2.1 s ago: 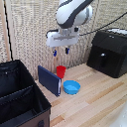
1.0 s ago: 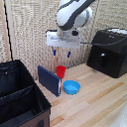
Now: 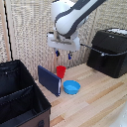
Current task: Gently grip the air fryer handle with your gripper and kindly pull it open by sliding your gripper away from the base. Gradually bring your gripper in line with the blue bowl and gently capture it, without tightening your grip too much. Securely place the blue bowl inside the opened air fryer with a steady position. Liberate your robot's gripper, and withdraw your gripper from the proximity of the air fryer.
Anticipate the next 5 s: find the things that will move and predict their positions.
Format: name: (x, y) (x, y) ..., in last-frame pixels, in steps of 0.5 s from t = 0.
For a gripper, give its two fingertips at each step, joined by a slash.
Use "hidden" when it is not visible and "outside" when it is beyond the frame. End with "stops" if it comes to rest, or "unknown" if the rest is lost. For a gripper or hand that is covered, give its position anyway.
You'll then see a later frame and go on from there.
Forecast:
gripper: (70, 58)/(59, 55) (72, 58)/(62, 55) (77, 59)/(68, 56) (84, 59)/(76, 55) (91, 57)/(84, 53) (98, 58)/(91, 53) (105, 58)/(97, 54) (106, 61)/(97, 58) (104, 62)/(100, 61) stops

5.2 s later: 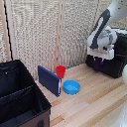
black air fryer drawer: (106, 61) (103, 62) (100, 63) (98, 65) (96, 66) (94, 67) stops
gripper: (103, 63)/(99, 62) (97, 64)/(93, 63) (92, 64)/(88, 63) (91, 66)/(87, 65) (86, 70)/(82, 68) (82, 72)/(78, 70) (84, 66)/(76, 64) (86, 56)/(77, 54) (88, 56)/(78, 55) (91, 61)/(80, 61) (92, 70)/(79, 70)

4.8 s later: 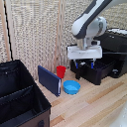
blue bowl: (72, 87) (72, 87) (72, 87) (72, 87) (72, 87) (71, 86) (69, 85) (67, 73) (65, 60) (67, 47) (73, 38)
gripper: (92, 66)/(80, 66) (91, 75)/(78, 76) (88, 80)/(76, 80) (85, 84)/(74, 85) (85, 87)/(74, 87) (82, 87)/(76, 87) (79, 85)/(78, 85) (76, 72)/(75, 72) (73, 59)/(73, 59) (76, 47)/(76, 47) (81, 39)/(81, 39)

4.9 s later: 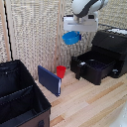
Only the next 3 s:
blue bowl: (71, 38) (78, 41) (86, 44) (93, 46) (94, 56) (91, 62) (89, 64)
gripper: (80, 39)/(79, 39) (87, 38)/(87, 38) (96, 41)/(96, 41) (101, 49)/(100, 49) (102, 57)/(102, 57) (98, 65)/(98, 65) (98, 64)/(96, 64)

